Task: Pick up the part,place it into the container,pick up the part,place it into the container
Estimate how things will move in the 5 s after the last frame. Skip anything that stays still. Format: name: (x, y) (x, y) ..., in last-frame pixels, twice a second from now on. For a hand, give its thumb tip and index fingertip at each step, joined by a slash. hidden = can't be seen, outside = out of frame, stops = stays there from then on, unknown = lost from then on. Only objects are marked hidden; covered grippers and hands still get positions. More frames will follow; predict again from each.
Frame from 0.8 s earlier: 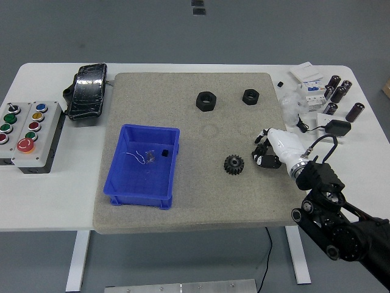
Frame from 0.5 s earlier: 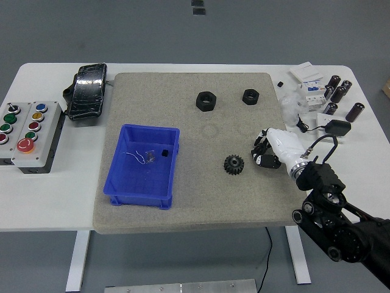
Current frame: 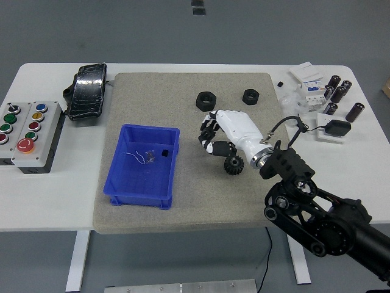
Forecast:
small black part: (207, 134) (156, 162) (134, 191) stops
black toothed gear: (234, 165) hidden hidden (234, 165) (234, 165) (233, 165) (228, 156) (169, 151) (149, 160) (151, 160) (146, 167)
white and black robot hand: (200, 138)/(202, 128) (152, 168)/(149, 156) (150, 161)/(140, 142) (218, 148)/(215, 126) (228, 181)/(232, 153) (227, 176)/(229, 154) (223, 166)/(224, 146) (166, 164)/(161, 140) (149, 174)/(140, 149) (150, 174)/(141, 149) (151, 171)/(143, 145)

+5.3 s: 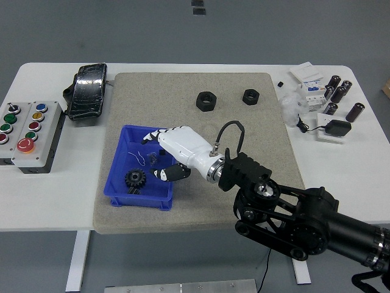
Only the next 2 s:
white and black robot hand: (151, 170)/(143, 143) (197, 128)/(204, 100) (208, 131)/(213, 108) (233, 130)/(239, 114) (234, 129)/(239, 117)

